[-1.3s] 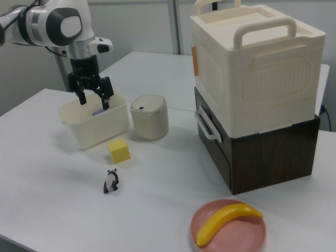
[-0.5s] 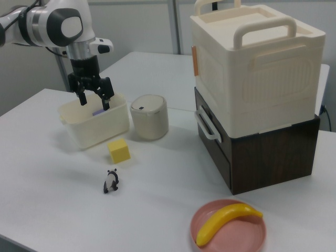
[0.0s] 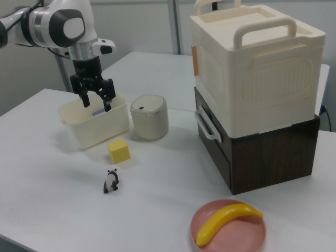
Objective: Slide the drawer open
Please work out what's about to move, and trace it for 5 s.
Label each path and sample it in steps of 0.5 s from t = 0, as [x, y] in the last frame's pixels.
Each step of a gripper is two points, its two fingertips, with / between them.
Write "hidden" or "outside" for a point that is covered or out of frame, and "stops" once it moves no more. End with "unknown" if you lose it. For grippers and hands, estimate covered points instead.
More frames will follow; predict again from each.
wooden drawer with white handle: [242, 125] [242, 125] [242, 125] [242, 125] [242, 125] [242, 125] [242, 125] [239, 126] [228, 127] [215, 129] [202, 131]
gripper: [109, 111]/[89, 107] [113, 111]/[97, 110] [158, 110]/[141, 112] [189, 120]/[173, 124] [200, 127]/[184, 131] [203, 119]/[187, 124] [207, 114]/[191, 119] [205, 124]/[189, 129] [184, 131]/[168, 135] [167, 126]/[151, 130] [164, 118]/[146, 122]

